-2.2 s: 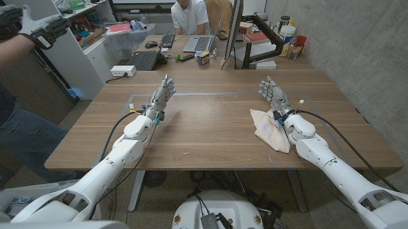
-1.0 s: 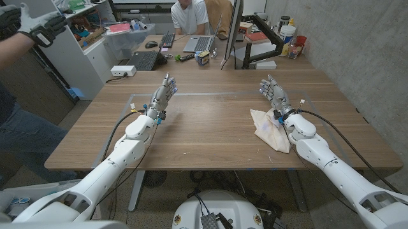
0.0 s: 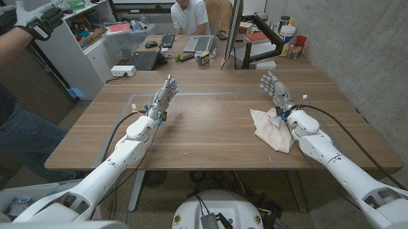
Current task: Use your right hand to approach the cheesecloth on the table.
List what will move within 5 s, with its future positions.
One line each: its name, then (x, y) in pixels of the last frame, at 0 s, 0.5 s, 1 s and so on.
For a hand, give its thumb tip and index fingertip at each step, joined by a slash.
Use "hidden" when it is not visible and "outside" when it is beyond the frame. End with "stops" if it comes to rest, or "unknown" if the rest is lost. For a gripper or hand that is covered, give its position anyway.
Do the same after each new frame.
right robot hand: (269, 72)/(263, 76) (269, 69)/(263, 73) (270, 68)/(264, 70) (270, 66)/(264, 68) stops

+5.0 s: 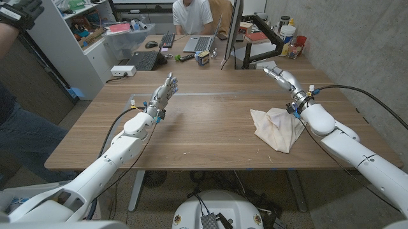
right robot hand: (265, 69)/(265, 67) (265, 72)/(265, 69) (264, 74)/(265, 70) (263, 77)/(264, 71) (262, 79)/(264, 73) (260, 82)/(263, 75) (260, 85)/(262, 77) (259, 87)/(263, 79) (259, 90)/(263, 81) (259, 93)/(263, 85) (259, 95)/(263, 87)

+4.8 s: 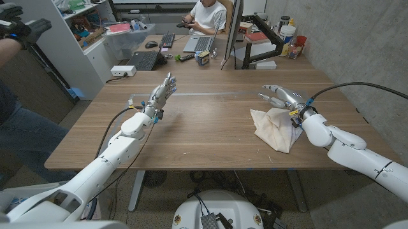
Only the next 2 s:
right robot hand: (258, 94)/(262, 87) (259, 97)/(263, 88) (261, 99)/(265, 90) (261, 101)/(265, 92) (261, 103)/(265, 94)

